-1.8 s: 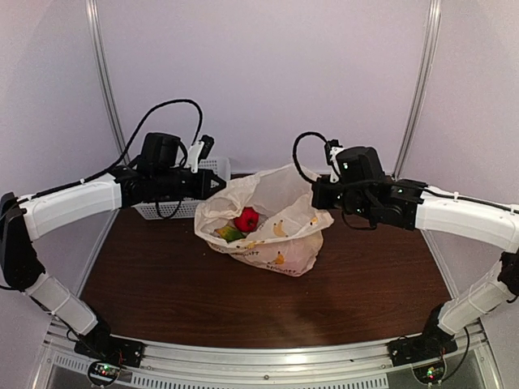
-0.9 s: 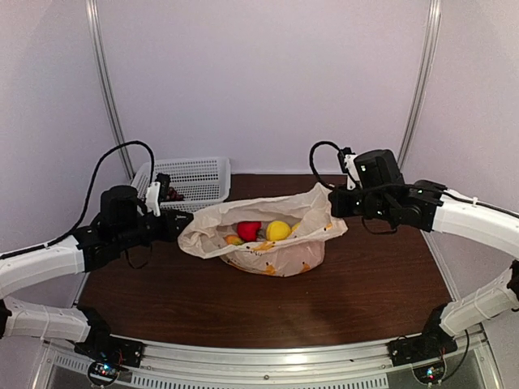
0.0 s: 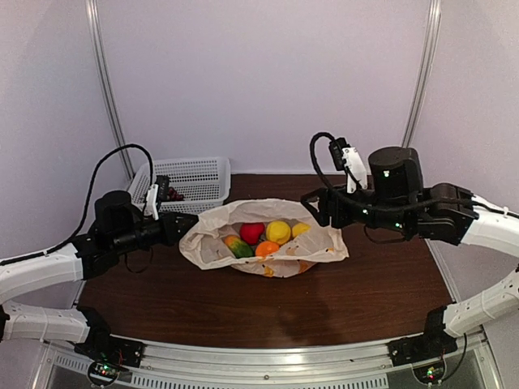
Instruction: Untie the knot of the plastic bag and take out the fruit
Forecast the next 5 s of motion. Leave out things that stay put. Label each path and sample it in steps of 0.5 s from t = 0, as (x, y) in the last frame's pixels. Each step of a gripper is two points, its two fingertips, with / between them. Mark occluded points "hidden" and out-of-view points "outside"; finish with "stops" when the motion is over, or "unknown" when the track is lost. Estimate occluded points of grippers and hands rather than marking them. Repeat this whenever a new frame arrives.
plastic bag with banana print: (264, 237) (265, 245) (267, 253) (263, 249) (262, 246) (261, 243) (260, 243) (263, 241) (265, 239) stops
orange: (267, 251) (268, 253) (269, 255) (270, 254) hidden hidden hidden (260, 237) (258, 223) (255, 204) (249, 195)
robot's left gripper: (197, 218)/(197, 218) (197, 219)/(197, 219) (197, 217)/(197, 217) (196, 217)/(196, 217) (196, 216)/(196, 216) (196, 216)/(196, 216) (197, 217)/(197, 217) (198, 219)/(198, 219) (192, 211)/(207, 211) (198, 180)/(211, 181) (228, 190)/(237, 189)
robot's right gripper: (301, 200)/(323, 195) (252, 236)/(269, 230) (268, 285)/(292, 275) (259, 266)/(288, 256) (251, 250)/(279, 240) (255, 253)/(282, 243) (255, 255)/(276, 247) (254, 246)/(274, 238) (251, 225)/(270, 217) (249, 205)/(267, 195) (242, 199)/(260, 185)

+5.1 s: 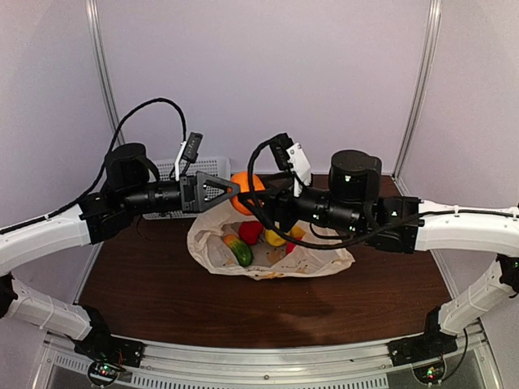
orange: (247, 193) (241, 195) (240, 195) (209, 173) (182, 183) (192, 188) (208, 197) (210, 199) hidden hidden hidden
robot's left gripper: (231, 190)/(239, 188) (239, 190)/(244, 187) (237, 189)/(243, 186) (191, 154)/(202, 150) (174, 182)/(188, 177) (180, 188)/(194, 184) (176, 189)/(197, 184) (162, 155)/(183, 148) (224, 186)/(246, 192) (253, 230)/(274, 241) (246, 240)/(264, 248)
robot's right gripper: (240, 197)/(259, 183) (232, 201)/(252, 184) (229, 206)/(259, 181) (252, 192)/(286, 172) (281, 179)/(317, 168) (287, 181)/(323, 170) (294, 188)/(329, 178) (306, 194)/(342, 186) (309, 219)/(340, 211) (313, 219)/(331, 215) (320, 214)/(322, 213)

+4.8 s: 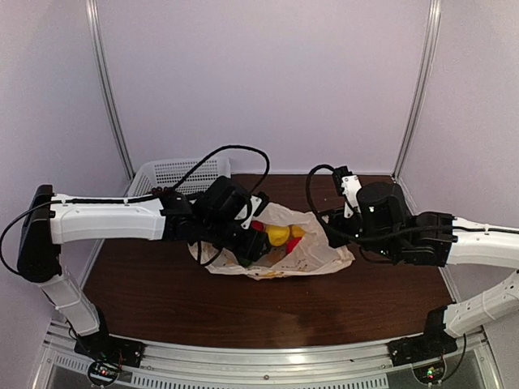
plastic bag with banana print: (269, 240) (271, 234) (270, 231) (267, 229) (267, 229) (267, 229) (265, 229) (261, 228) (262, 228) stops
red apple: (252, 232) (252, 228) (253, 226) (254, 224) stops
green and orange mango: (239, 251) (239, 245) (239, 241) (238, 237) (238, 234) (238, 233) (238, 234) (238, 236) (238, 234) (238, 232) (241, 229)
small red fruit: (294, 246) (294, 246) (292, 245) (290, 242) (289, 240) stops
robot's left gripper: (250, 239)/(269, 248) (238, 232)/(258, 239) (235, 223)/(260, 232) (237, 216)/(261, 225) (240, 215)/(265, 225) (241, 216)/(260, 224) (244, 218)/(255, 223) (233, 226)/(243, 230) (237, 218)/(251, 224) (239, 211)/(259, 216) (244, 212)/(266, 218)
robot's right gripper: (318, 216)/(324, 214) (319, 212)/(320, 212) (311, 214)/(313, 214) (304, 217)/(304, 217) (303, 217)/(303, 217) (303, 217)/(303, 216) (303, 217)/(303, 216) (302, 217)/(302, 217) (298, 219)/(299, 219) (295, 220)/(295, 220) (293, 221)/(293, 221)

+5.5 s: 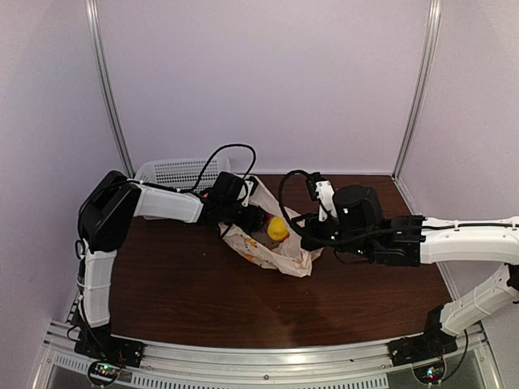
plastic bag with banana print: (268, 229) (266, 229) (261, 227) (257, 224) stops
red apple: (260, 222) (256, 221) (248, 224) (237, 218) (225, 197) (201, 176) (183, 172) (185, 184) (187, 189) (190, 186) (194, 180)
robot's left gripper: (246, 213)/(266, 218) (247, 213)/(264, 217) (238, 216)/(255, 222) (229, 219)/(244, 226) (215, 192)/(228, 198) (190, 169)/(204, 169) (168, 170)/(184, 167) (178, 182)/(194, 180) (181, 191)/(197, 189) (179, 191)/(200, 189) (174, 184)/(195, 182)

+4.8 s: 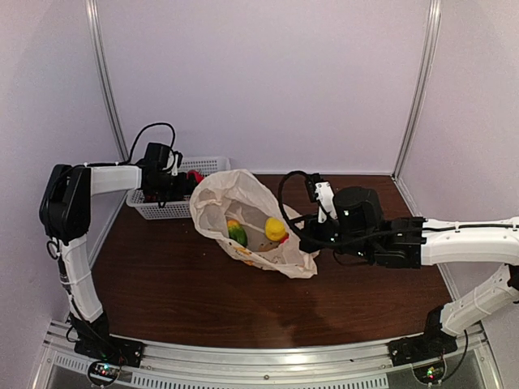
plastic bag with banana print: (253, 224) (253, 225) (253, 233) (254, 243) (255, 245) (253, 246) (255, 246) (254, 246) (254, 244) (254, 240) (251, 233)
green and orange mango: (237, 233) (237, 233) (236, 235) (236, 235) (235, 233) (234, 233) hidden hidden hidden (237, 225) (241, 215)
robot's left gripper: (178, 190)/(199, 187) (165, 161)/(186, 160) (219, 191)/(235, 198) (226, 242)/(239, 247) (227, 236)/(244, 240) (219, 236)/(244, 238) (222, 233)/(249, 235) (226, 235)/(246, 237) (228, 234)/(243, 236) (230, 231)/(244, 234) (230, 228)/(243, 232)
robot's right gripper: (291, 224)/(291, 224) (290, 224)/(290, 224) (272, 248)/(272, 248) (265, 261)/(265, 261) (261, 267)/(261, 267) (257, 266)/(257, 266) (257, 265)/(257, 265) (256, 265)/(256, 265) (255, 263)/(255, 263) (265, 246)/(265, 246) (268, 241)/(268, 241)

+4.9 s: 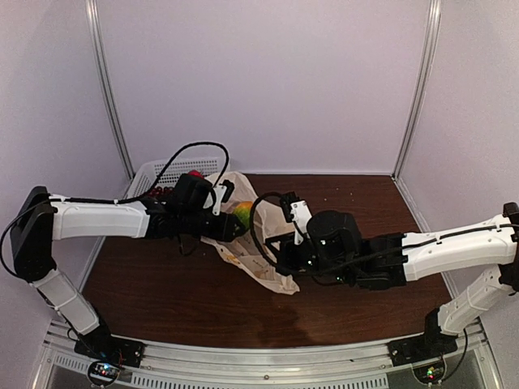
green and orange mango: (242, 216) (240, 211) (217, 190) (192, 169) (180, 172) (182, 177) (190, 193) stops
robot's left gripper: (230, 226)/(244, 229) (226, 222)/(238, 226) (205, 196)/(218, 200) (185, 182)/(198, 181) (172, 186)/(185, 183) (172, 185)/(185, 181) (177, 190)/(192, 185) (178, 189)/(195, 184) (169, 171)/(188, 166) (186, 188)/(204, 190) (208, 203)/(223, 208)
robot's right gripper: (267, 242)/(267, 242) (269, 241)/(269, 241) (272, 241)/(272, 241) (274, 245)/(274, 245) (285, 240)/(285, 240) (286, 241)/(286, 241) (284, 245)/(284, 245) (284, 245)/(284, 245) (288, 241)/(288, 241) (293, 238)/(293, 238) (295, 235)/(295, 235)

